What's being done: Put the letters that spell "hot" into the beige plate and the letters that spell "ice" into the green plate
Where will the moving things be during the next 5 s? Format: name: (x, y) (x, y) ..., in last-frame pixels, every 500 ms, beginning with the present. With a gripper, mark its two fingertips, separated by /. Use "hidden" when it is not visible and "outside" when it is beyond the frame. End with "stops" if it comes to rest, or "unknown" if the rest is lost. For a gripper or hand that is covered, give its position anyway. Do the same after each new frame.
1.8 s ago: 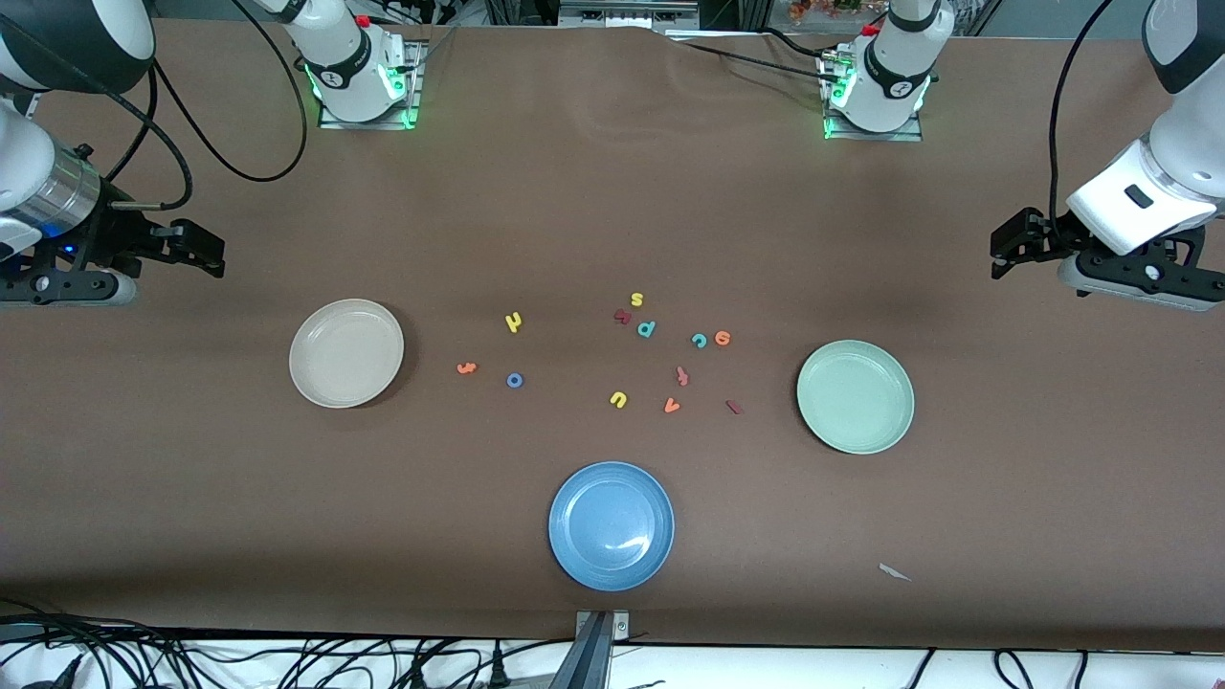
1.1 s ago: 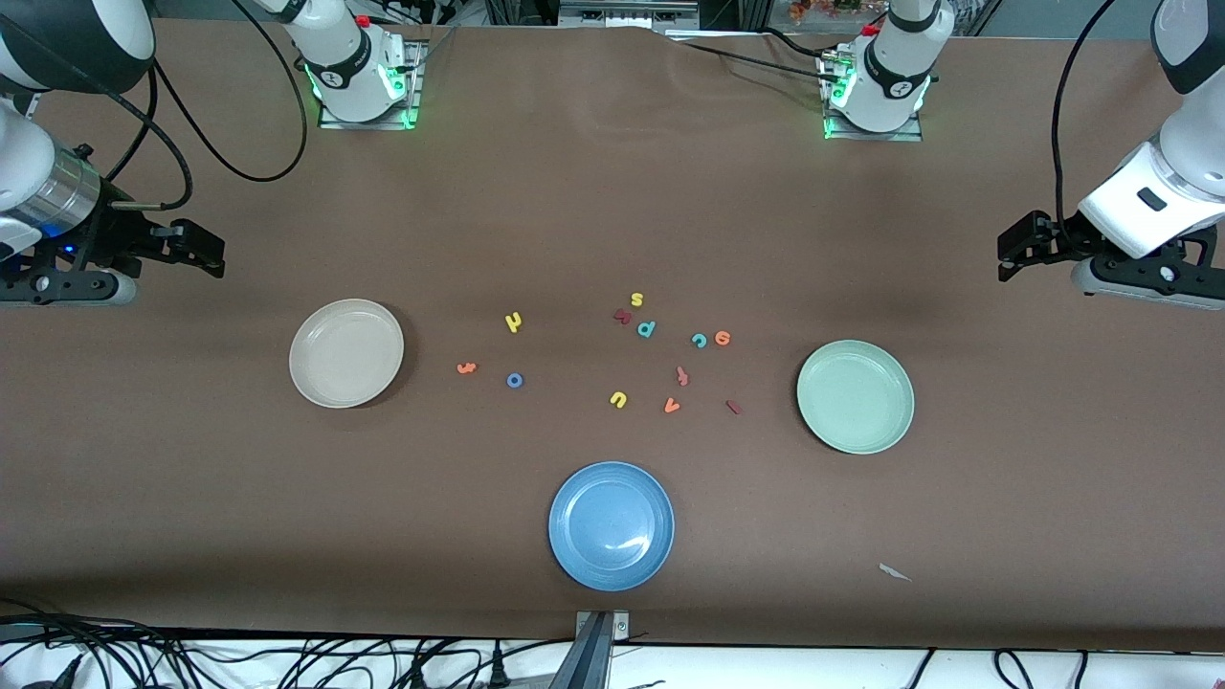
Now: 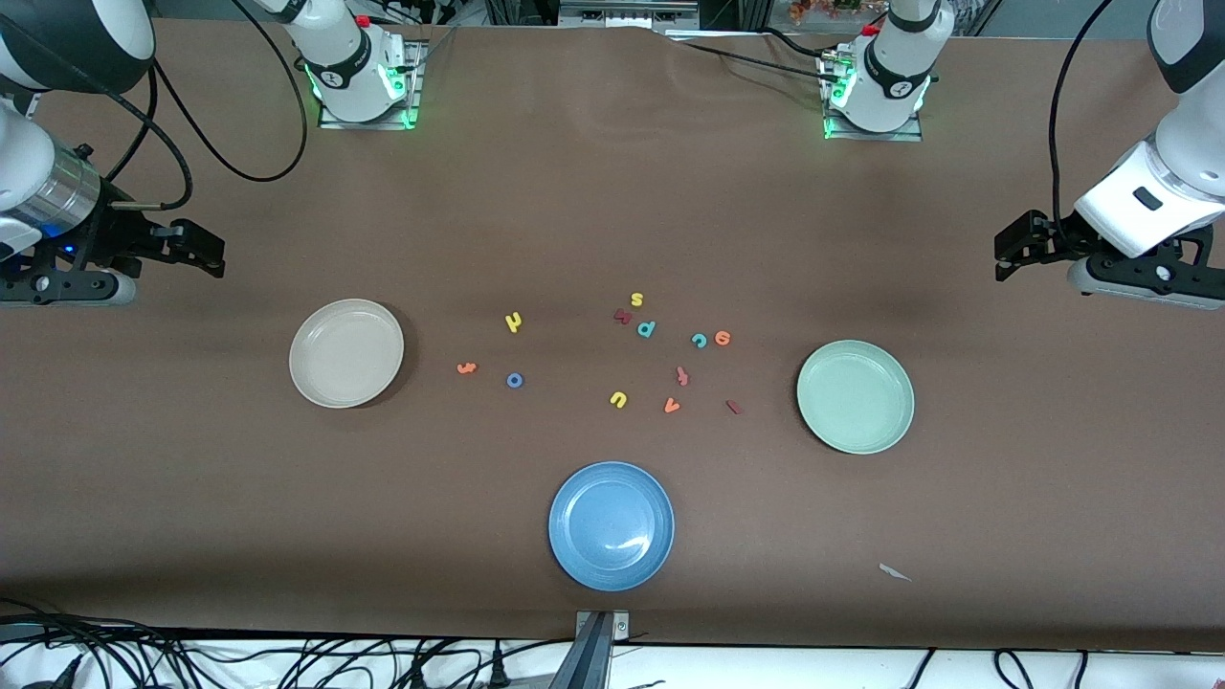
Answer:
robot's left gripper: (1001, 274)/(1080, 287) (1001, 273)/(1080, 286) (1001, 273)/(1080, 286) (1001, 273)/(1079, 286) (999, 271)/(1078, 284) (996, 270)/(1074, 284) (926, 277)/(999, 297) (841, 306)/(904, 332) (769, 322)/(823, 352) (717, 329)/(762, 363) (718, 335)/(750, 373)
robot's right gripper: (143, 271)/(219, 271) (143, 271)/(219, 271) (146, 272)/(221, 271) (150, 272)/(225, 271) (171, 273)/(245, 274) (264, 279)/(332, 279) (347, 288)/(408, 287) (433, 291)/(487, 288) (478, 311)/(527, 302) stops

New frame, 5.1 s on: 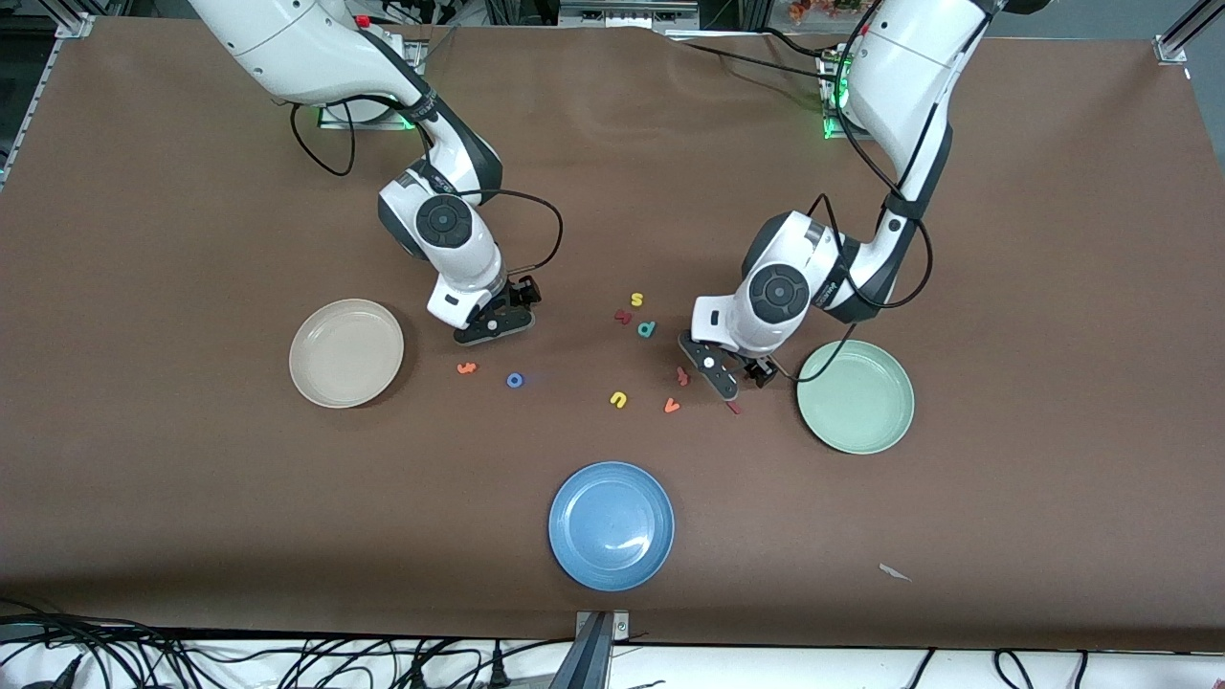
yellow letter h: hidden (513, 322) (513, 322) (513, 322) hidden hidden (366, 367) stops
orange letter e: hidden hidden (722, 339) (722, 339) hidden hidden hidden hidden (836, 385) stops
robot's left gripper: (717, 335)/(748, 373) (717, 329)/(743, 363) (709, 322)/(733, 355) (713, 330)/(730, 352) (719, 333)/(728, 345) (798, 360)/(808, 372) (826, 367)/(845, 390) (772, 361)/(815, 395) (720, 378)/(772, 389) (713, 398)/(760, 385) (722, 403)/(744, 391)
robot's right gripper: (481, 321)/(526, 308) (492, 327)/(528, 316) (498, 328)/(523, 320) (504, 327)/(521, 321) (503, 326)/(516, 322) (459, 349)/(473, 345) (362, 363)/(376, 358) (333, 365)/(370, 357) (367, 357)/(417, 362) (438, 351)/(488, 364) (470, 361)/(518, 373)

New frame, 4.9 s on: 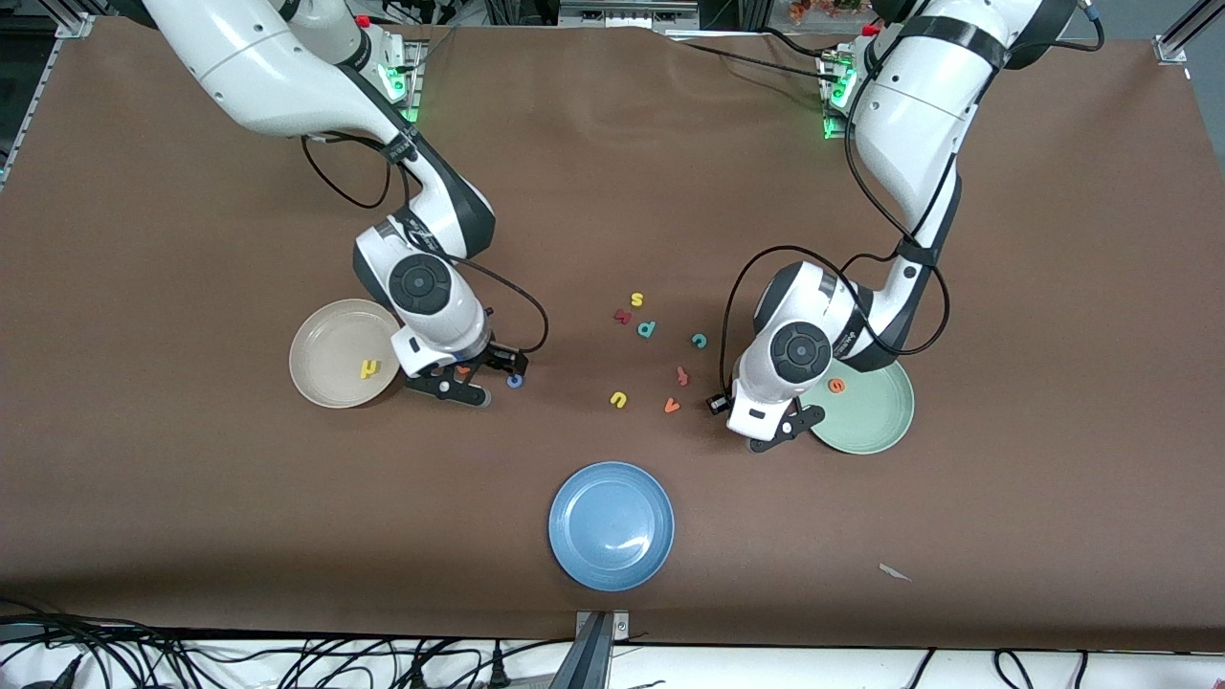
robot's left gripper: (722, 402)/(745, 390) (722, 403)/(740, 393) (728, 402)/(733, 399) (735, 403)/(740, 400) (798, 409)/(803, 407) (809, 406)/(825, 402) (730, 367)/(782, 363) (673, 333)/(723, 336) (679, 328)/(721, 339) (686, 330)/(717, 341) (694, 336)/(707, 341)
robot's right gripper: (463, 358)/(512, 370) (497, 366)/(544, 376) (496, 373)/(537, 381) (494, 378)/(528, 385) (496, 379)/(527, 385) (499, 379)/(525, 384) (504, 378)/(526, 383) (506, 378)/(526, 382) (507, 379)/(521, 381) (491, 382)/(505, 384) (402, 381)/(418, 381)

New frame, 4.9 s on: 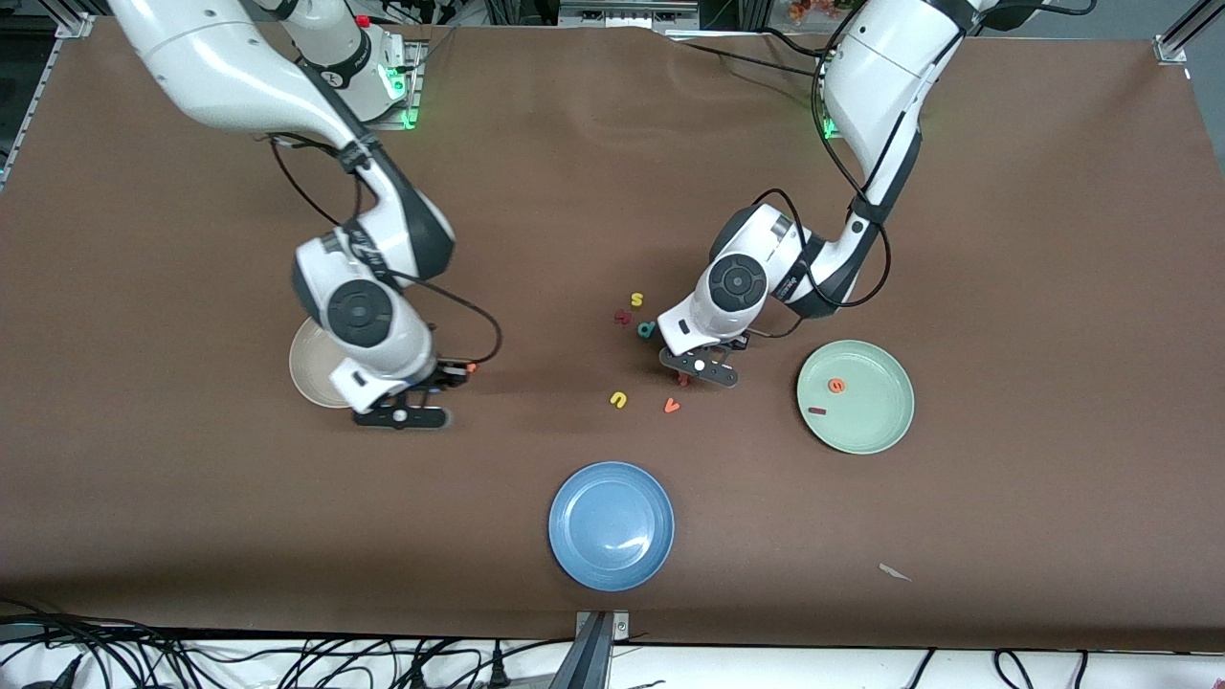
robot's left gripper: (694, 336)/(708, 341) (710, 341)/(724, 346) (822, 374)/(837, 379) (842, 395)/(856, 401) (845, 417)/(874, 428) (858, 403)/(916, 422) (905, 355)/(975, 373) (963, 284)/(1042, 302) (1022, 242)/(1103, 253) (1031, 233)/(1113, 243) (1018, 227)/(1098, 236)
robot's right gripper: (424, 383)/(440, 384) (362, 364)/(377, 363) (347, 357)/(381, 356) (381, 350)/(427, 364) (429, 344)/(465, 373) (437, 347)/(470, 380) (446, 353)/(476, 388) (448, 353)/(478, 388) (451, 352)/(479, 386) (457, 356)/(480, 384) (462, 363)/(478, 382)

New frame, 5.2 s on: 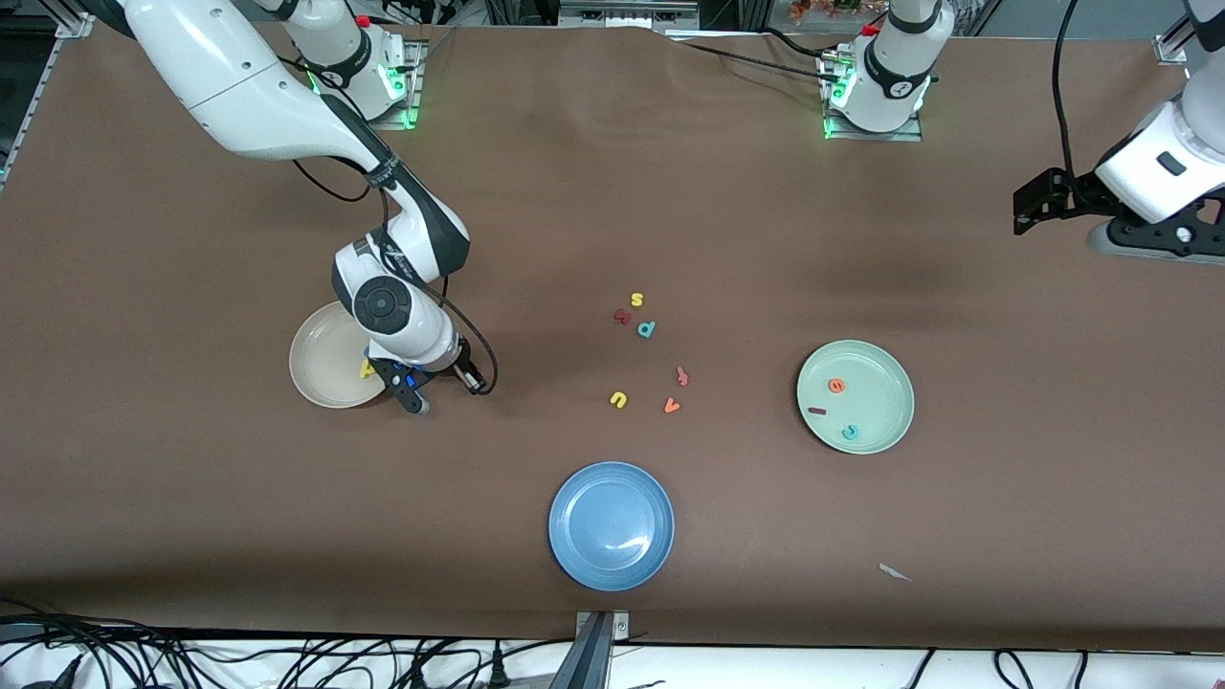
robot's left gripper: (1019, 226)/(1098, 234) (1029, 220)/(1110, 229) (1029, 220)/(1111, 228) (1024, 219)/(1106, 228) (1008, 216)/(1090, 228) (1009, 216)/(1091, 228) (1007, 216)/(1089, 228) (1009, 215)/(1091, 227) (1010, 209)/(1093, 221) (986, 201)/(1068, 216) (1017, 212)/(1096, 224)
robot's right gripper: (464, 364)/(478, 380) (467, 367)/(476, 378) (469, 369)/(475, 376) (467, 371)/(474, 377) (444, 369)/(453, 374) (375, 363)/(386, 365) (316, 366)/(327, 367) (309, 364)/(344, 369) (265, 337)/(324, 346) (202, 284)/(268, 289) (159, 264)/(230, 269)

